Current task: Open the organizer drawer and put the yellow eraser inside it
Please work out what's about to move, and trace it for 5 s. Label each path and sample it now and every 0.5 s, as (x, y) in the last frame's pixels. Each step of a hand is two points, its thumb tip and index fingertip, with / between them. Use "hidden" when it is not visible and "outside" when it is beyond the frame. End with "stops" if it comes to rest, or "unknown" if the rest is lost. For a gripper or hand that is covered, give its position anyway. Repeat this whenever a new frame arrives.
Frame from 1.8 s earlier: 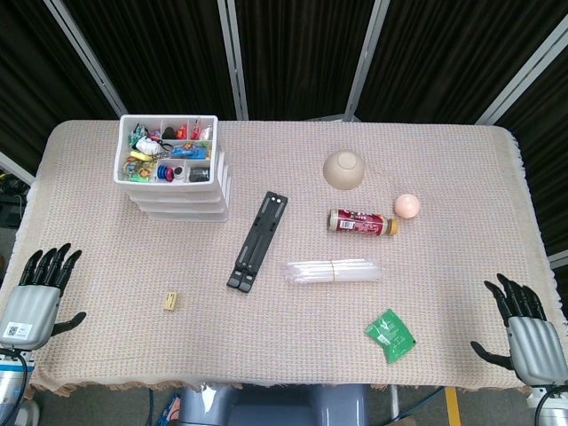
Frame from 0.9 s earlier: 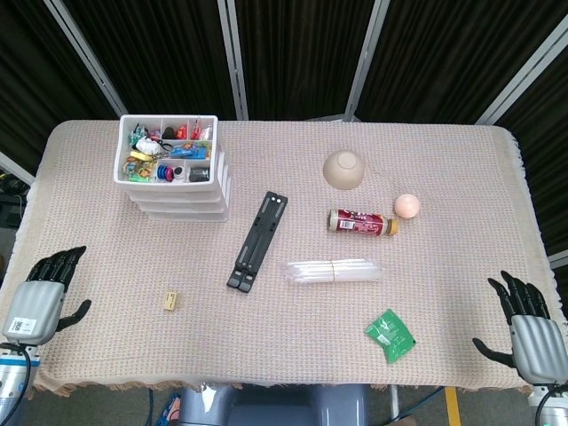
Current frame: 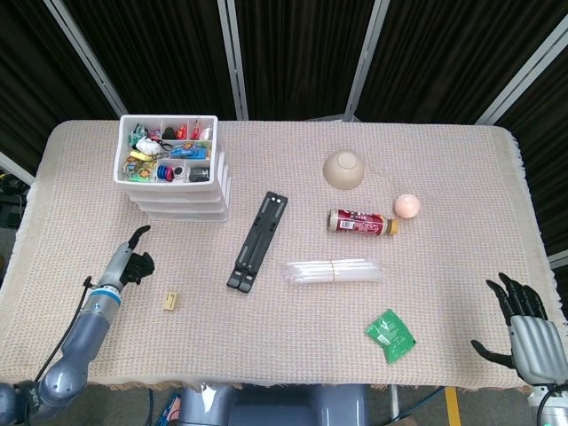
left robot hand: (146, 255)/(150, 227) (175, 246)/(178, 223) (182, 242)/(184, 220) (186, 238)/(189, 219) (191, 234)/(197, 218) (192, 233)/(198, 218) (191, 237)/(199, 222) (187, 239)/(196, 224) (186, 235)/(194, 221) (191, 233)/(200, 220) (193, 233)/(203, 220)

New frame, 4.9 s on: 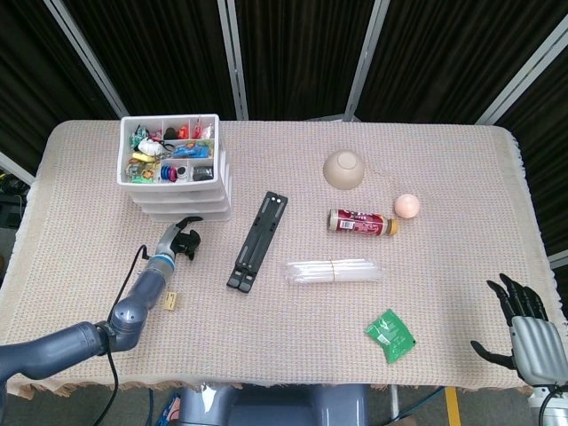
clear plastic drawer: (188, 203) (189, 207) (189, 207) (189, 207) (189, 207) (189, 207) (189, 207) (189, 223) (189, 236) stops
left robot hand: (193, 232)/(202, 218) (193, 239)/(204, 225) (190, 248)/(207, 237) (175, 240)/(190, 222) (168, 240)/(181, 220) (169, 237)/(182, 217) (168, 236)/(180, 217) (170, 236)/(175, 223) (171, 238)/(171, 229) (170, 241)/(170, 233) (155, 312)/(163, 279)

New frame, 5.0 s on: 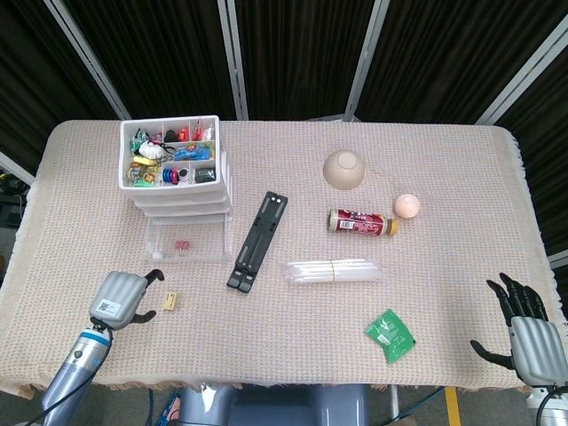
yellow eraser: (170, 301) (170, 301) (170, 301) (171, 301) (174, 296) (181, 280) (192, 242) (213, 247) stops
left robot hand: (155, 312)/(163, 279) (147, 314)/(154, 290) (157, 310)/(162, 285) (165, 311)/(170, 287) (173, 306)/(178, 285) (180, 291)/(186, 270) (184, 247)/(189, 223) (185, 245)/(193, 225) (183, 255)/(195, 255) (180, 256)/(192, 264) (178, 260)/(192, 268)

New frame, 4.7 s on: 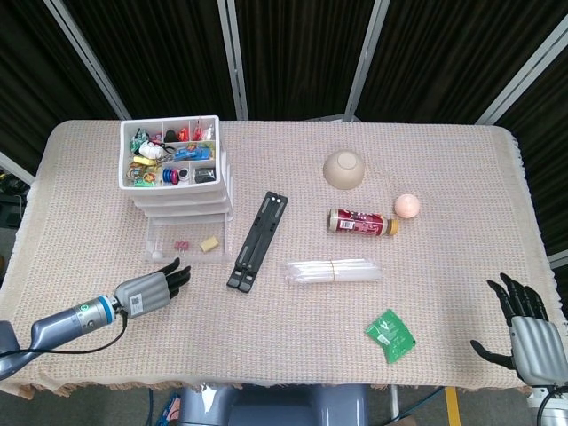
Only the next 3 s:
clear plastic drawer: (188, 239) (188, 239) (188, 239) (188, 239) (188, 230) (189, 217) (189, 207)
left robot hand: (178, 259)/(190, 267) (178, 261)/(194, 269) (184, 261)/(198, 269) (188, 261)/(200, 269) (185, 249)/(198, 256) (182, 232)/(195, 237) (179, 218)/(193, 223)

